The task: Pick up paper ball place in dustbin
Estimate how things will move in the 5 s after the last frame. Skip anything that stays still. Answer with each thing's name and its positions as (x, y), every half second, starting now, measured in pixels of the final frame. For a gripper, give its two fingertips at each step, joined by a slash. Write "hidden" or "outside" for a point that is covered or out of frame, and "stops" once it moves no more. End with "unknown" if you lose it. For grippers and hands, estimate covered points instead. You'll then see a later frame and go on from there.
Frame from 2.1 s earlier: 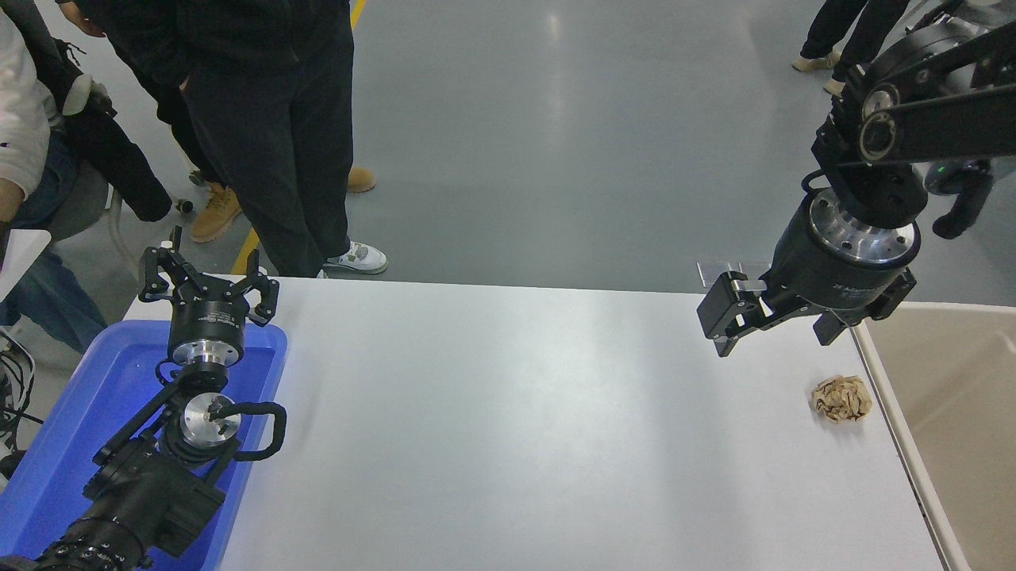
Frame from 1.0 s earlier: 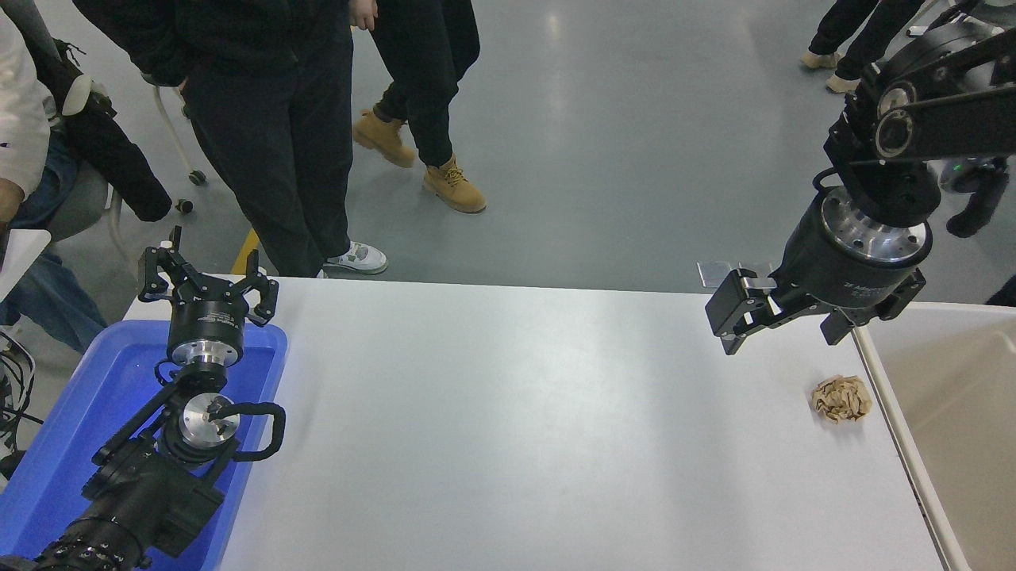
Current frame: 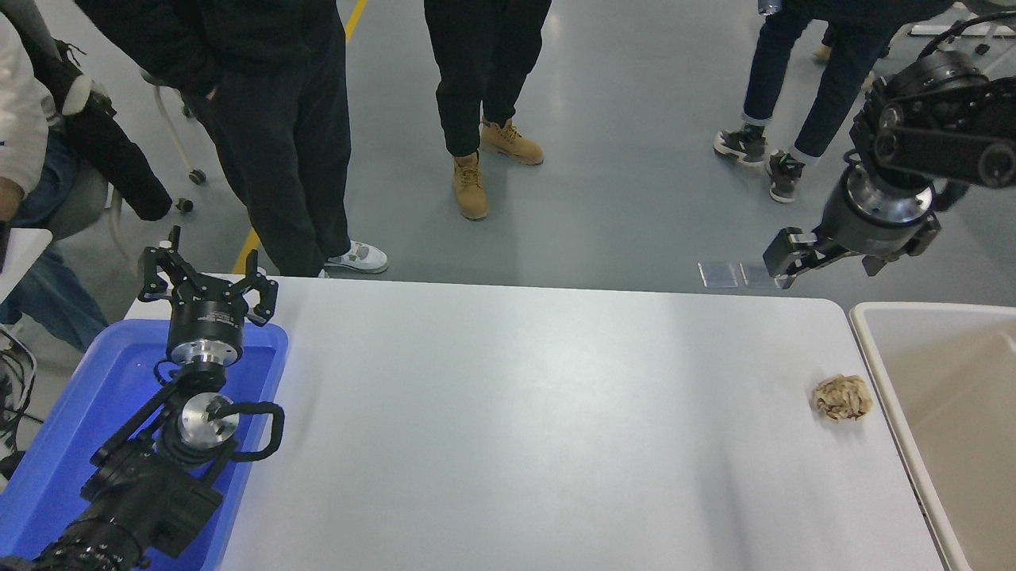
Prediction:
crumpled brown paper ball: (841, 398) (841, 398) (841, 398) (841, 398) (841, 398) (841, 398) (841, 398) (836, 393) (830, 389) (825, 382) (847, 347)
robot's right gripper: (783, 282)/(863, 270) (858, 279)/(937, 273) (869, 332)/(944, 333) (846, 361)/(918, 365) (832, 374)/(901, 378) (827, 388)/(896, 392) (809, 394)/(875, 398) (803, 394)/(865, 398) (832, 395)/(832, 395) (835, 389)/(835, 389) (852, 371)/(852, 371)

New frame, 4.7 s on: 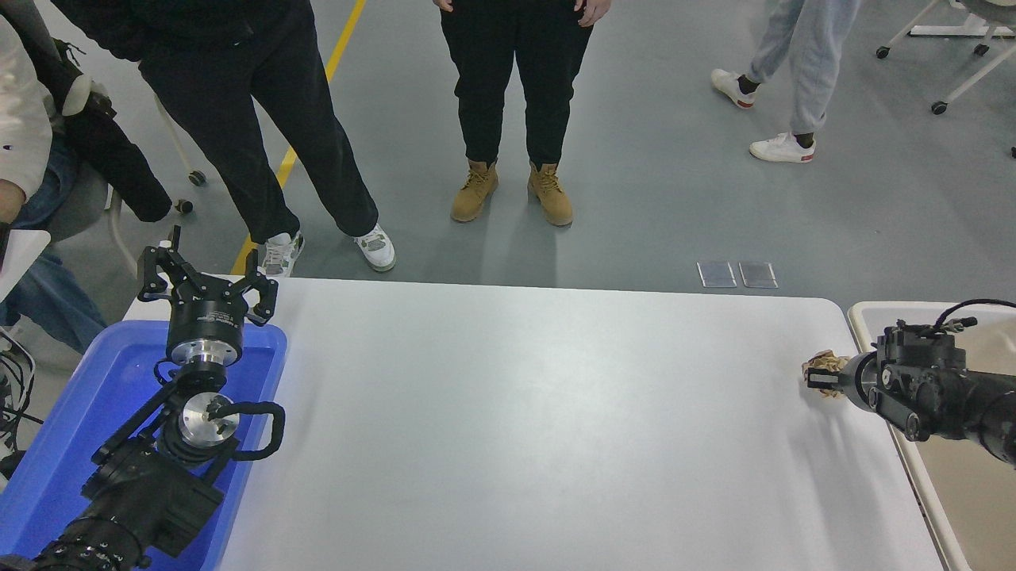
crumpled brown paper ball: (829, 373) (859, 330) (911, 241) hidden hidden hidden hidden hidden (967, 449) hidden hidden
robot's right gripper: (840, 382)/(840, 382) (870, 354)/(870, 354) (926, 260)/(926, 260) outside outside outside outside (1001, 447)/(1001, 447) (992, 429)/(980, 491) outside outside

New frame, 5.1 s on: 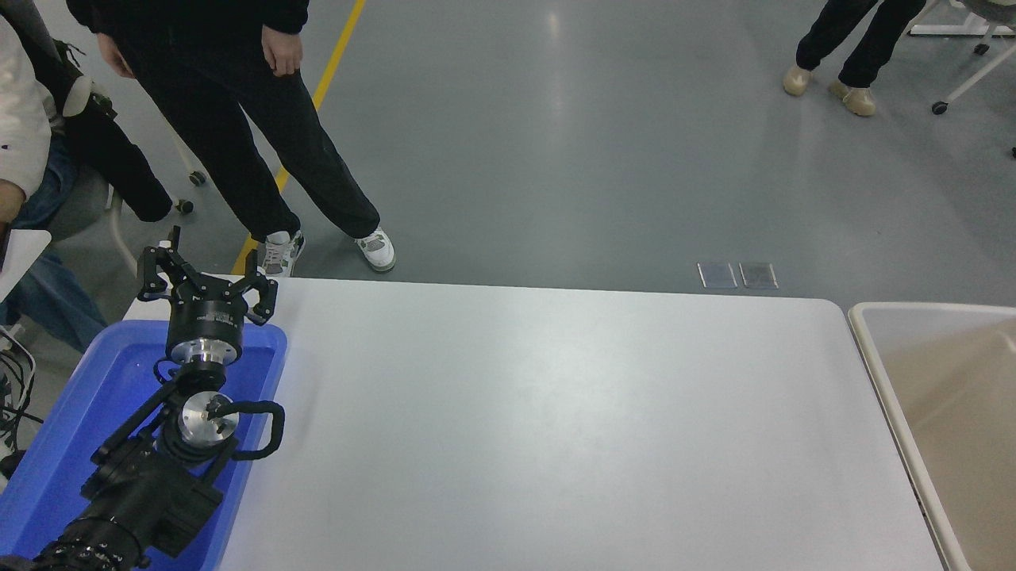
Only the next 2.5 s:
robot's right gripper: outside (926, 82)/(915, 156) (761, 76)/(727, 146) (705, 139)/(664, 196) (703, 199)/(656, 246) (715, 224)/(668, 267)

